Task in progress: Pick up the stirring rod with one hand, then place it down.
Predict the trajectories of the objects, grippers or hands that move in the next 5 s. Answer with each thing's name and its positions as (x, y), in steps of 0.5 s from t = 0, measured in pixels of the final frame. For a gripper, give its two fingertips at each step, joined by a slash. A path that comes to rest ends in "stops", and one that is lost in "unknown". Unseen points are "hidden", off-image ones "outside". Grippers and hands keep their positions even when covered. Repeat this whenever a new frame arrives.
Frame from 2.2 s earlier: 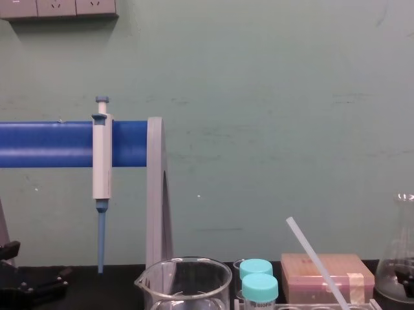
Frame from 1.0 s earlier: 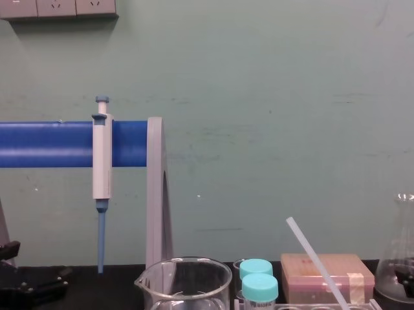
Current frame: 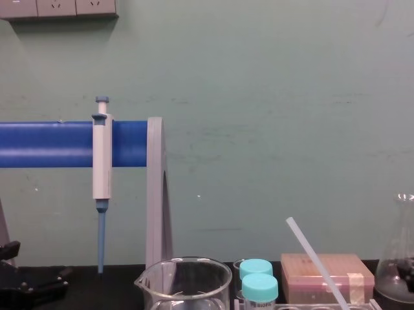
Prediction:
translucent white stirring rod: (335, 292) (335, 292) (335, 292) (335, 292) (335, 292) (335, 292) (336, 291) (341, 287) (345, 285) (345, 258) (353, 196)
right black gripper: (408, 284)/(398, 269) (386, 241)/(401, 227) (355, 237)/(387, 218) (321, 276)/(349, 243) (293, 282)/(322, 246) (283, 279)/(313, 244) (287, 274)/(311, 248) (296, 266)/(306, 254) (302, 261)/(306, 255) (304, 228)/(308, 223) (316, 162)/(321, 157)

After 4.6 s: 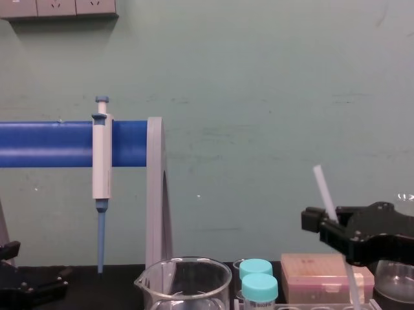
translucent white stirring rod: (345, 252) (355, 183) (364, 128) (364, 134) (365, 140) (364, 141) (364, 146) (365, 147) (365, 149) (361, 150) (358, 152)
right black gripper: (304, 220)/(309, 215) (319, 148)/(325, 143) (332, 91)/(338, 87) (331, 98)/(337, 94) (333, 103)/(339, 99) (332, 105)/(337, 101) (331, 108)/(336, 105) (332, 109)/(338, 105) (331, 110)/(336, 107) (328, 112)/(333, 108) (324, 113)/(329, 110)

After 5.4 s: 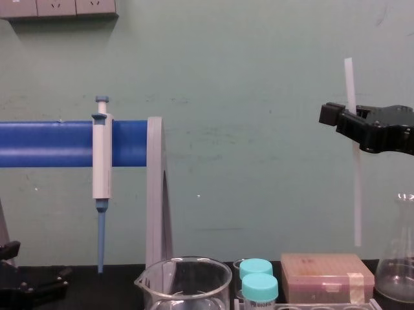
translucent white stirring rod: (356, 152) (360, 181) (366, 214) (363, 234) (358, 254) (354, 276) (351, 282) (347, 282) (338, 288) stops
right black gripper: (322, 114)/(327, 110) (321, 139)/(326, 134) (325, 171)/(329, 166) (323, 190)/(327, 185) (318, 212)/(323, 206) (314, 234)/(319, 229) (311, 241)/(316, 236) (305, 243)/(314, 233) (299, 248)/(317, 229) (325, 218)/(355, 200) (371, 252)/(404, 233)

